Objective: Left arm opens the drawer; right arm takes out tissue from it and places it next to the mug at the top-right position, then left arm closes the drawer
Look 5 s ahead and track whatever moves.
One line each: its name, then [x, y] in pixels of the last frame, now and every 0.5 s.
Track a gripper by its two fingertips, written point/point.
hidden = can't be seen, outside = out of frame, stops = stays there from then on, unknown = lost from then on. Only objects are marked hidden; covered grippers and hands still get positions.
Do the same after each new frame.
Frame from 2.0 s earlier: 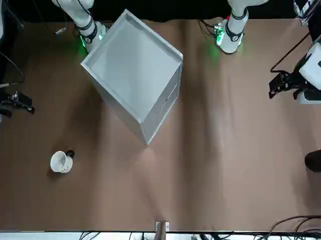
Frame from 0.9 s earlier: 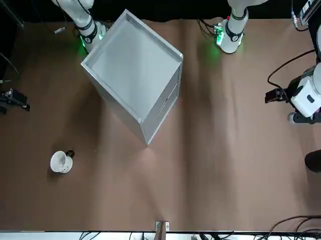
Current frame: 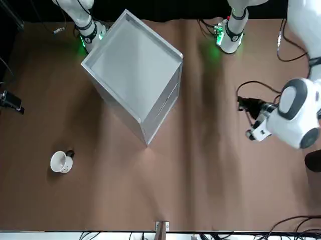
left gripper: [23, 113]/[0, 116] [16, 114]/[0, 117] [17, 115]/[0, 118] [19, 114]/[0, 117] [21, 112]/[0, 116] [22, 112]/[0, 116] [22, 112]/[0, 116] stops
right gripper: [239, 107]/[241, 100] [209, 120]/[207, 107] [188, 125]/[185, 111] [176, 126]/[171, 109] [172, 124]/[168, 107] [171, 124]/[166, 107] [170, 123]/[165, 106] [170, 122]/[165, 106] stops

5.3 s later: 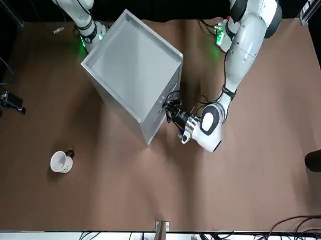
wooden drawer with grey front: [145, 87] [145, 86] [145, 84] [145, 84] [148, 87] [160, 96] [170, 104] [177, 110] stops
green tissue pack: hidden hidden hidden hidden [146, 104] [157, 114] [167, 122] [175, 128] stops
left gripper: [24, 112]/[1, 116] [25, 112]/[1, 116] [24, 112]/[1, 116] [24, 112]/[1, 116] [24, 112]/[1, 116] [24, 112]/[1, 116] [33, 113]/[10, 117] [44, 113]/[23, 119] [61, 112]/[40, 119] [90, 112]/[70, 115] [136, 118]/[117, 115]
right gripper: [168, 120]/[165, 104] [168, 118]/[165, 103] [168, 112]/[165, 102] [167, 107]/[165, 101] [170, 107]/[170, 103] [182, 115]/[182, 111] [191, 123]/[192, 120] [199, 129]/[200, 127] [201, 133]/[201, 128] [213, 148]/[206, 133] [234, 158]/[223, 142]

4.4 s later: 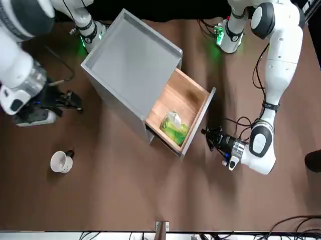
green tissue pack: [175, 128] [175, 128] [175, 128] [175, 128] [175, 128] [175, 128] [175, 129] [175, 129] [176, 128] [178, 124] [181, 114]
left gripper: [81, 111]/[61, 116] [127, 117]/[108, 115] [160, 122]/[145, 117] [173, 125]/[160, 119] [183, 125]/[169, 122] [185, 125]/[167, 127] [184, 126]/[169, 128] [182, 127]/[171, 128] [179, 128]/[173, 128] [180, 123]/[176, 123] [183, 112]/[178, 113]
right gripper: [209, 146]/[203, 131] [230, 156]/[219, 140] [248, 146]/[251, 132] [275, 128]/[278, 120] [289, 111]/[308, 109] [281, 102]/[306, 103] [276, 102]/[302, 104] [273, 103]/[298, 106] [271, 103]/[295, 106] [269, 103]/[293, 106] [266, 106]/[290, 109]

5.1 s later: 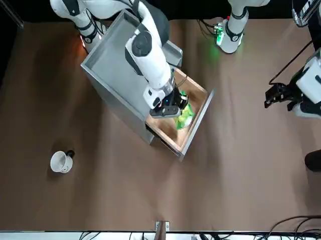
wooden drawer with grey front: [178, 111] [178, 111] [178, 111] [178, 111] [178, 111] [178, 111] [173, 107] [159, 96] [148, 87] [145, 84] [145, 84]
green tissue pack: [182, 110] [179, 102] [148, 111] [92, 144] [64, 151] [72, 167] [79, 175] [82, 169] [85, 165] [87, 165] [88, 166]
left gripper: [183, 109]/[179, 109] [177, 104]/[172, 103] [144, 111]/[140, 107] [88, 148]/[85, 141] [61, 156]/[61, 151] [70, 172]/[70, 166] [80, 179]/[80, 174] [86, 174]/[85, 169] [88, 170]/[88, 166] [93, 171]/[91, 162] [92, 175]/[88, 160]
right gripper: [266, 106]/[289, 109] [260, 113]/[276, 114] [247, 117]/[249, 112] [232, 134]/[225, 122] [231, 137]/[220, 121] [221, 139]/[211, 122] [209, 134]/[199, 116] [190, 125]/[182, 108] [174, 118]/[168, 100] [168, 115]/[162, 98] [167, 115]/[161, 98]

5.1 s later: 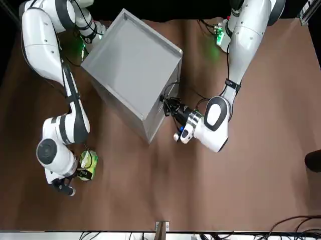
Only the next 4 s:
left gripper: [92, 176]/[86, 160] [78, 172]/[69, 156] [59, 149]/[38, 140] [34, 112]/[9, 115] [32, 103]/[7, 105] stops
right gripper: [167, 115]/[161, 98] [167, 117]/[161, 100] [169, 125]/[163, 110] [203, 143]/[193, 129] [234, 141]/[224, 134] [252, 134]/[251, 131] [275, 118]/[294, 115] [274, 102]/[299, 99] [267, 94]/[291, 94]

